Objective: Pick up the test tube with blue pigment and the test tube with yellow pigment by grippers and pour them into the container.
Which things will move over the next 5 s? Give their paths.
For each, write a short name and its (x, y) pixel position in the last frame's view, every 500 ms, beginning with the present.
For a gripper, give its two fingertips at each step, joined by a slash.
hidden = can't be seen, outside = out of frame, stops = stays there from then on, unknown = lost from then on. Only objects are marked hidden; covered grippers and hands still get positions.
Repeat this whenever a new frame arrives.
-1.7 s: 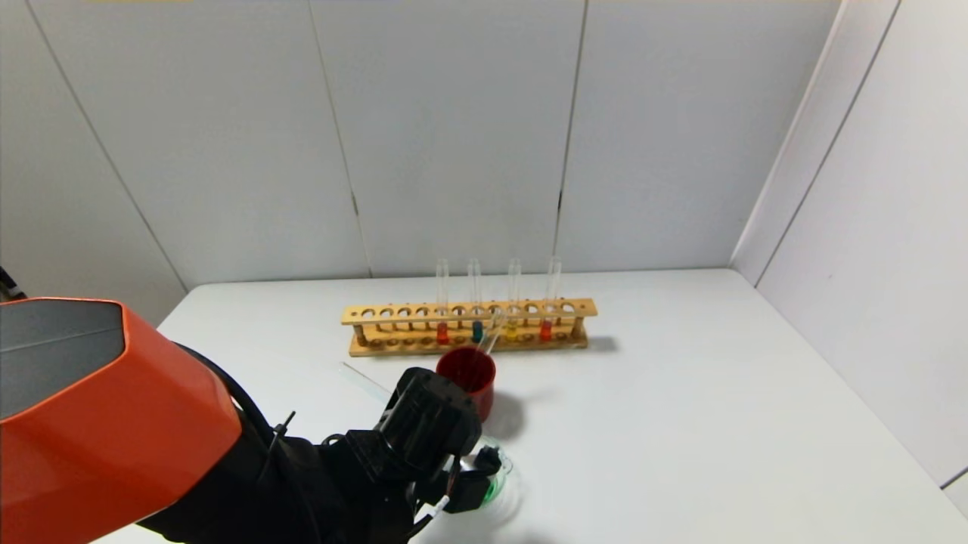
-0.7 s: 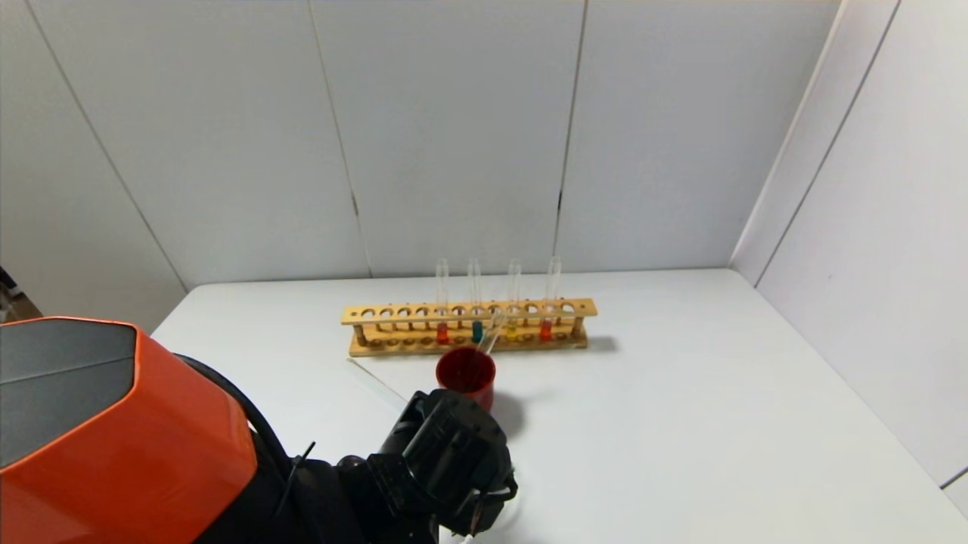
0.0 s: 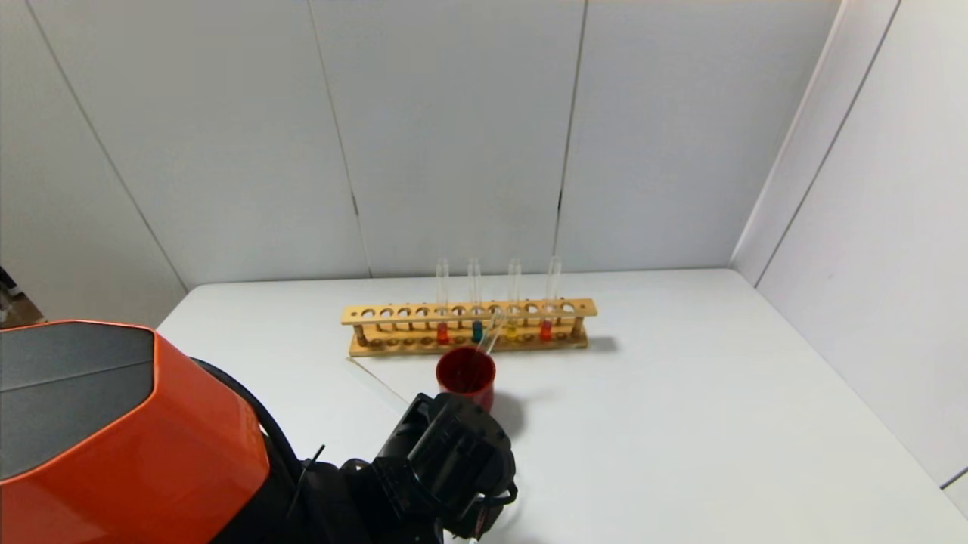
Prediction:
clear glass test tube: (414, 406) (414, 409) (414, 411) (423, 409) (469, 379) (474, 343) (450, 321) (445, 315) (441, 310) (442, 320) (443, 333)
robot's left gripper: (420, 412)/(414, 422) (422, 416)/(416, 425) (422, 416)/(415, 426) (434, 413)/(429, 424) (433, 406)/(434, 418) (461, 307)/(472, 314) (448, 289)/(460, 293) (449, 291)/(461, 294) (457, 306)/(469, 308) (464, 304)/(476, 305) (455, 318)/(467, 319)

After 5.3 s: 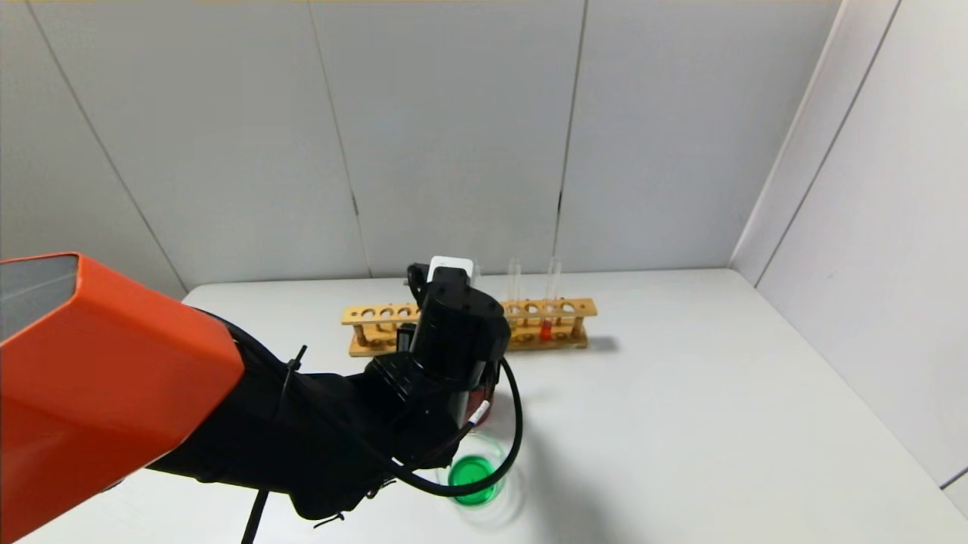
clear glass test tube: (442, 346) (449, 361) stops
robot's left gripper: (457, 327)/(469, 328) (455, 336)/(475, 338) (433, 331)/(499, 340) (409, 288)/(490, 299) (272, 226)/(376, 231) outside outside outside outside outside outside

